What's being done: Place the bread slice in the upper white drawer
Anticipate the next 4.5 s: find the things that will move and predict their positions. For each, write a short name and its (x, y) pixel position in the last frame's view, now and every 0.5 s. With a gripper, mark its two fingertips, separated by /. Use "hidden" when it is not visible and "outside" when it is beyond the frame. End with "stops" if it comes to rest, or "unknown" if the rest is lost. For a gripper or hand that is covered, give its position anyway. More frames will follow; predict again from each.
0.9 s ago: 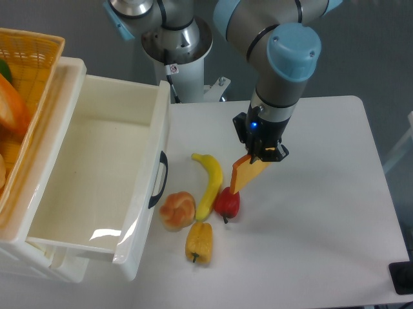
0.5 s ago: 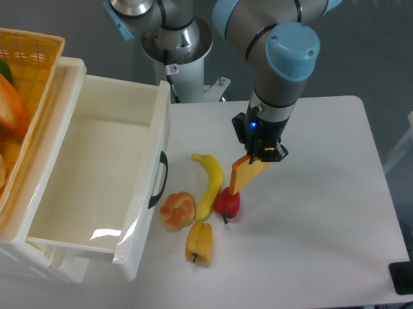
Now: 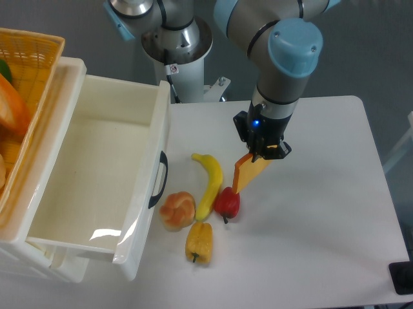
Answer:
bread slice: (252, 167) (249, 155) (226, 135) (190, 125) (143, 123) (111, 135) (96, 176) (68, 210) (69, 214) (77, 223)
gripper: (254, 158)/(254, 158) (252, 146)/(252, 146) (239, 123)/(239, 123) (193, 105)/(193, 105) (142, 100)/(140, 100) (113, 113)/(105, 109) (120, 124)/(94, 113) (142, 137)/(101, 120) (187, 152)/(140, 138) (222, 168)/(178, 153)

